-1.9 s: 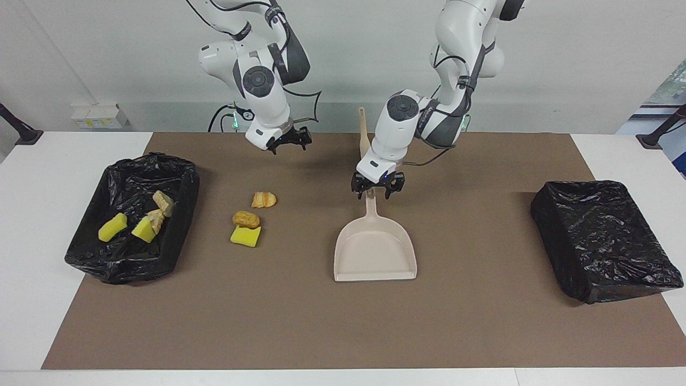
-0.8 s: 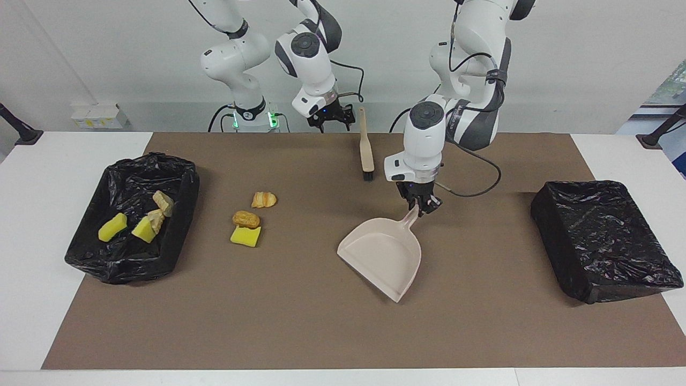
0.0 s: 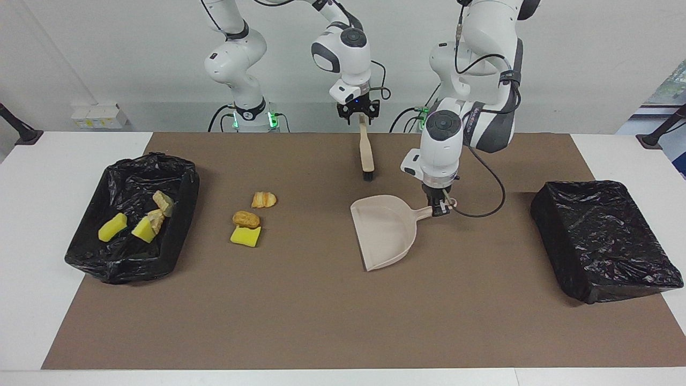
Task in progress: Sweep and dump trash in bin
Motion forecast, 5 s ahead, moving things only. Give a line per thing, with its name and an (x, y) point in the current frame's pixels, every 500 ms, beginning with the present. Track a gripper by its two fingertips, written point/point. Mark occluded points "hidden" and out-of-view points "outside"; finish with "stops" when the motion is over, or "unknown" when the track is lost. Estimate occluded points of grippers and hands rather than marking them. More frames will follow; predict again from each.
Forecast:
beige dustpan: (389, 229) (390, 222) (390, 220) (388, 220) (390, 216) (385, 204) (375, 194) (371, 195) stops
beige hand brush: (366, 146) (364, 147) (361, 148) (333, 161) (293, 177) (247, 193) (223, 204) (226, 211) (240, 210) (277, 200) (311, 188)
yellow sponge piece: (245, 236) (245, 236) (245, 236) (245, 236) (245, 236) (245, 236) (245, 236) (245, 235) (254, 228) (290, 217) (328, 205)
brown bread piece: (247, 219) (247, 219) (247, 219) (247, 219) (247, 219) (247, 219) (247, 219) (247, 219) (259, 218) (296, 207) (329, 195)
striped croissant piece: (264, 199) (264, 199) (264, 199) (264, 199) (264, 199) (264, 199) (264, 199) (264, 199) (264, 199) (281, 188) (283, 188)
robot's left gripper: (432, 207)/(435, 215) (431, 207)/(433, 215) (429, 204)/(432, 215) (429, 201)/(432, 214) (429, 204)/(432, 212) (427, 184)/(429, 192) (409, 173)/(412, 181) stops
robot's right gripper: (351, 124)/(370, 124) (357, 127)/(367, 127) (358, 128)/(364, 128) (330, 139)/(337, 140) (294, 150)/(302, 150) (239, 167)/(247, 168) (220, 174)/(228, 174) (222, 184)/(230, 184) (235, 183)/(243, 182) (273, 172)/(280, 172) (305, 161)/(312, 160)

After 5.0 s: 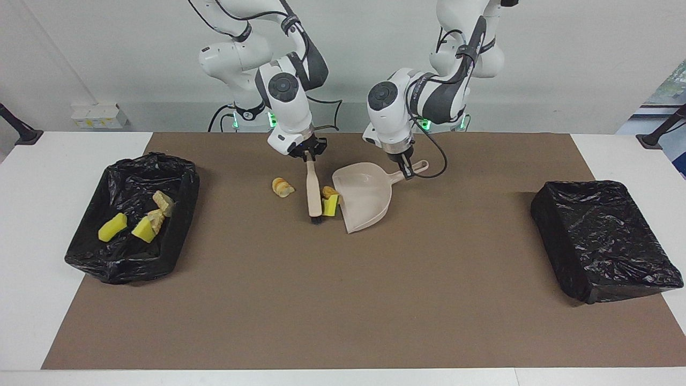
beige dustpan: (369, 194) (369, 194) (367, 196) (363, 189) (357, 182) (357, 180) (359, 181) (367, 184) (384, 196) (452, 200) (548, 205)
beige hand brush: (313, 188) (331, 176) (292, 182) (255, 181) (259, 177) (288, 178) (319, 171) (321, 167) (282, 176) (262, 181) (275, 178)
yellow sponge piece: (330, 205) (354, 205) (350, 210) (343, 203) (336, 195) (339, 193) (353, 191) (363, 194) (383, 206) (457, 210) (561, 215)
brown bread piece: (331, 194) (351, 188) (350, 192) (344, 185) (337, 176) (339, 174) (348, 171) (357, 172) (374, 183) (438, 186) (530, 188)
striped croissant piece: (283, 188) (283, 188) (283, 188) (283, 188) (286, 188) (304, 187) (338, 184) (350, 186) (366, 197) (434, 201) (530, 205)
robot's left gripper: (405, 171)/(409, 178) (405, 172)/(409, 179) (404, 174)/(407, 181) (399, 169)/(401, 176) (390, 161)/(391, 168) (391, 162)/(393, 169) (394, 162)/(396, 170) (403, 167)/(404, 175) (421, 178)/(423, 185) (496, 178)/(501, 186) (596, 175)/(605, 182)
robot's right gripper: (307, 160)/(314, 159) (322, 148)/(329, 146) (289, 150)/(297, 149) (248, 153)/(255, 153) (255, 148)/(262, 148) (287, 152)/(294, 152) (317, 143)/(323, 141) (315, 139)/(322, 136) (276, 147)/(283, 145) (239, 155)/(247, 153) (271, 150)/(279, 149)

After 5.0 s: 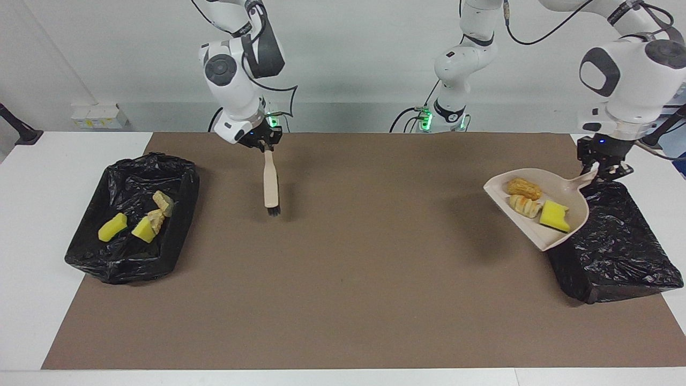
beige dustpan: (541, 205) (614, 206) (648, 204) (657, 200) (650, 185) (542, 198) (434, 219) (376, 229) (363, 235) (356, 238) (357, 237)
beige hand brush: (270, 180) (323, 162) (351, 156) stops
yellow sponge piece: (554, 216) (624, 214) (647, 212) (620, 239) (610, 249) stops
brown bread piece: (524, 189) (590, 185) (618, 183) (578, 195) (564, 198) stops
striped croissant piece: (524, 205) (590, 204) (617, 203) (584, 215) (572, 220) stops
robot's left gripper: (587, 175)/(596, 183) (675, 171)/outside outside outside outside (602, 158)/(610, 167) (451, 176)/(459, 182) (379, 185)/(389, 186) (354, 195)/(363, 196) (353, 195)/(364, 196) (359, 185)/(389, 185)
robot's right gripper: (265, 151)/(273, 149) (324, 134)/(331, 133) (344, 134)/(351, 134) (344, 135)/(358, 134) (334, 130)/(361, 128) (308, 143)/(337, 141) (255, 159)/(287, 154) (200, 166)/(234, 163) (172, 156)/(207, 154) (157, 145)/(194, 143) (138, 141)/(177, 141)

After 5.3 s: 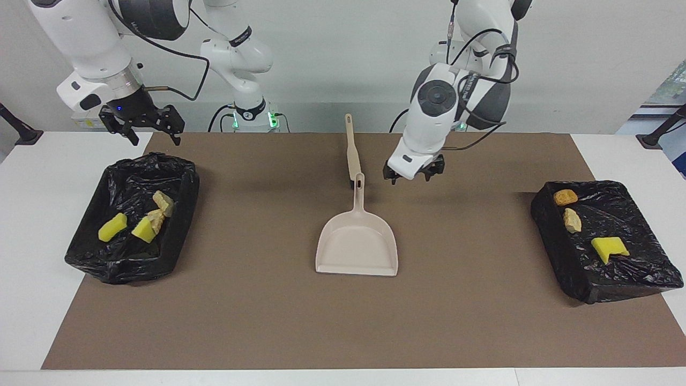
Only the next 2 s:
robot's left gripper: (394, 182)/(424, 179) (464, 163)/(499, 164) (491, 145)/(529, 148) (501, 137)/(540, 141) (507, 135)/(546, 140)

